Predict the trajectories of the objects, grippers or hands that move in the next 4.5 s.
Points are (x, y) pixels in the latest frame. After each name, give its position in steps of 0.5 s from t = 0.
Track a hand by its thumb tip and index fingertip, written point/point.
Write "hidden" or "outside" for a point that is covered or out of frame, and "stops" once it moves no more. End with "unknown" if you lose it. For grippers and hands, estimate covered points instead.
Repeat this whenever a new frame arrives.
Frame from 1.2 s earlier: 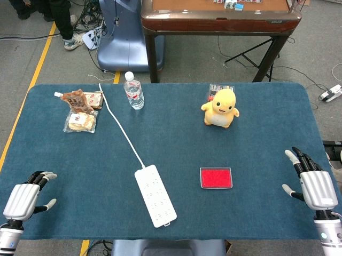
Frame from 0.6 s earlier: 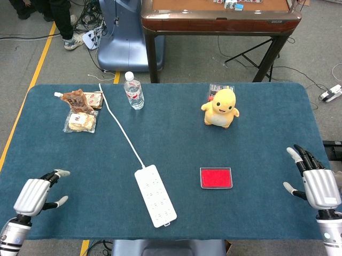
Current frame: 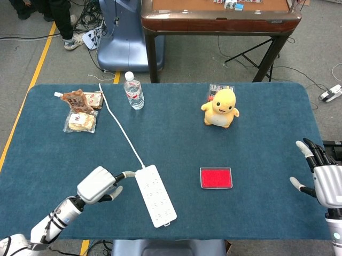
left hand: (122, 187)/(135, 174) (144, 186)/(159, 175) (147, 186)/(162, 175) (143, 185)/(156, 175) (139, 185)/(152, 175) (137, 186)/(150, 176) (137, 186)/(149, 176) (136, 187)/(148, 177) (124, 181)/(136, 167) (84, 178)/(92, 161)
right hand: (291, 178)/(297, 141) (292, 177)/(298, 140) (290, 177)/(295, 141) (288, 178)/(292, 142) (285, 178)/(289, 142) (284, 178)/(288, 142) stops

